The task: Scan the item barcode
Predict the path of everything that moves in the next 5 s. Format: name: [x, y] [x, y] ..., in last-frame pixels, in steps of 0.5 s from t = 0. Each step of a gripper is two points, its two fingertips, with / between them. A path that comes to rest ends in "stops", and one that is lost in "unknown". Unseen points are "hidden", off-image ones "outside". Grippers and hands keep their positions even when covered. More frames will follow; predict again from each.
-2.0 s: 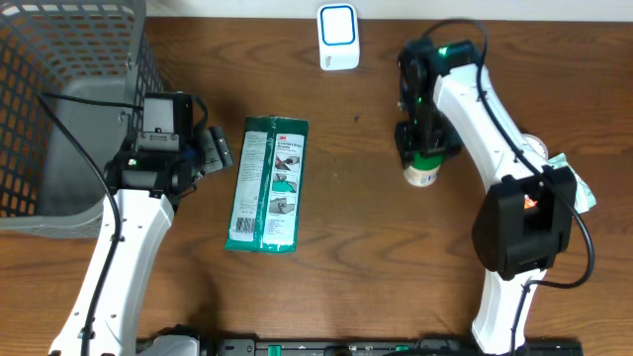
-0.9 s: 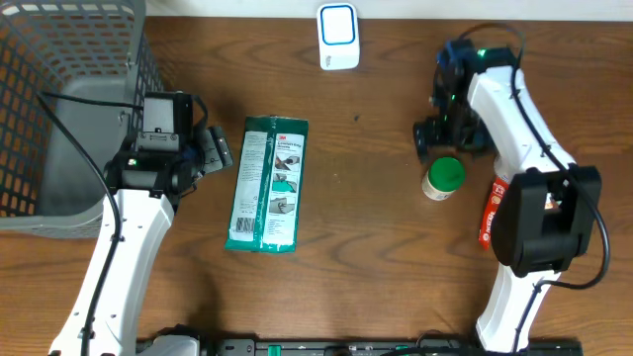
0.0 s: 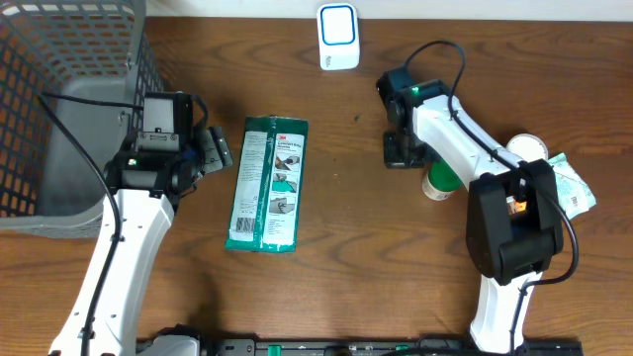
green-lidded jar: [442, 180] [457, 185] [476, 187] [485, 186] hidden hidden hidden [493, 185] stops
robot's left gripper: [177, 159]/[219, 144] [177, 158]/[219, 144] [177, 158]/[219, 144] [177, 158]/[219, 144] [177, 158]/[219, 144] [184, 159]/[212, 150] [211, 173]/[218, 171] [225, 188]/[232, 187] [233, 184]/[240, 183] [241, 188]/[248, 186] [244, 191]/[250, 190]
robot's right gripper: [410, 165]/[410, 165] [438, 184]/[438, 184] [461, 205]/[461, 205] [468, 208]/[468, 208] [359, 168]/[383, 170] [306, 177]/[326, 176] [301, 177]/[322, 177] [295, 189]/[314, 188] [280, 191]/[296, 192] [277, 195]/[291, 196] [277, 185]/[287, 185]

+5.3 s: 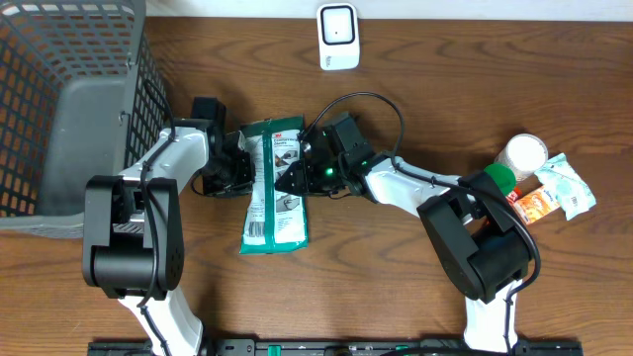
green 3M packet: [273, 185] [277, 185] [284, 183] [298, 173] [342, 130] [386, 87] hidden hidden hidden [331, 23] [300, 6]
grey plastic basket: [75, 119] [75, 119] [75, 119] [74, 119] [70, 119] [66, 119] stops
robot's left gripper: [249, 193]/[255, 191] [252, 194]/[258, 192] [257, 194]/[263, 192] [249, 188]/[256, 186] [204, 149]/[213, 145] [173, 146]/[185, 140] [153, 160]/[173, 145] [132, 104]/[140, 100] [135, 101]/[167, 88] [135, 108]/[175, 92] [135, 109]/[175, 92]
robot's right gripper: [276, 187]/[287, 188] [275, 187]/[286, 187] [280, 188]/[283, 188] [292, 184]/[292, 184] [330, 147]/[330, 147] [370, 77]/[370, 77] [347, 27]/[347, 27] [352, 39]/[352, 39] [340, 26]/[340, 26] outside outside

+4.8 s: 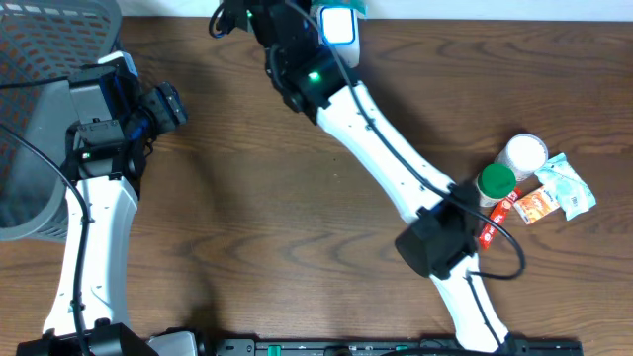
green 3M packet: [302, 5] [297, 9] [291, 14] [290, 17] [291, 18] [293, 20] [374, 43] [419, 106] [419, 158] [408, 167] [408, 167]
robot's right gripper: outside [307, 6]/[307, 6] [301, 21]/[301, 21] [305, 17]/[305, 17] [301, 22]/[301, 22] [302, 23]/[302, 23] [375, 19]/[375, 19] [411, 125]/[411, 125] [421, 165]/[421, 165] [411, 152]/[455, 157] [412, 131]/[458, 134]

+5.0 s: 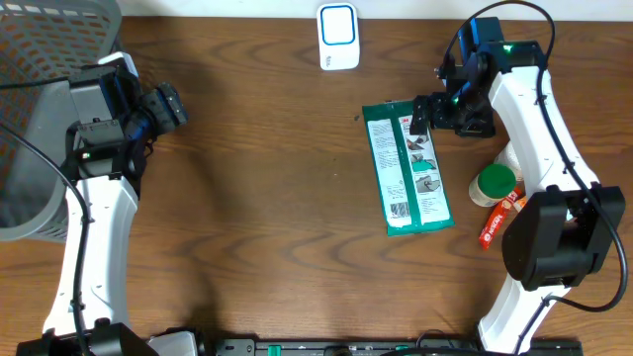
robot's right gripper: [412, 131]/[458, 134] [412, 131]/[458, 134] [418, 131]/[464, 133] [445, 94]/[500, 94] [531, 124]/[618, 121] [540, 242]/[628, 235] [516, 252]/[596, 244] [493, 209]/[573, 196] [459, 195]/[525, 185] [445, 206]/[500, 198] [446, 206]/[501, 198]

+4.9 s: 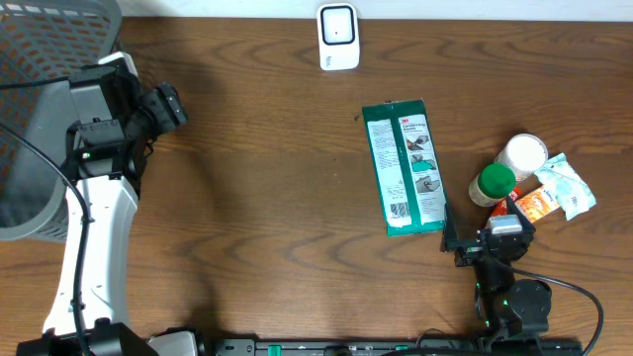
robot's left gripper: [135, 109]/[175, 93] [135, 109]/[175, 93] [89, 95]/[140, 77] [94, 196]/[148, 177] [129, 247]/[177, 232] [110, 199]/[164, 192] [120, 188]/[172, 185] [167, 204]/[209, 198] stops

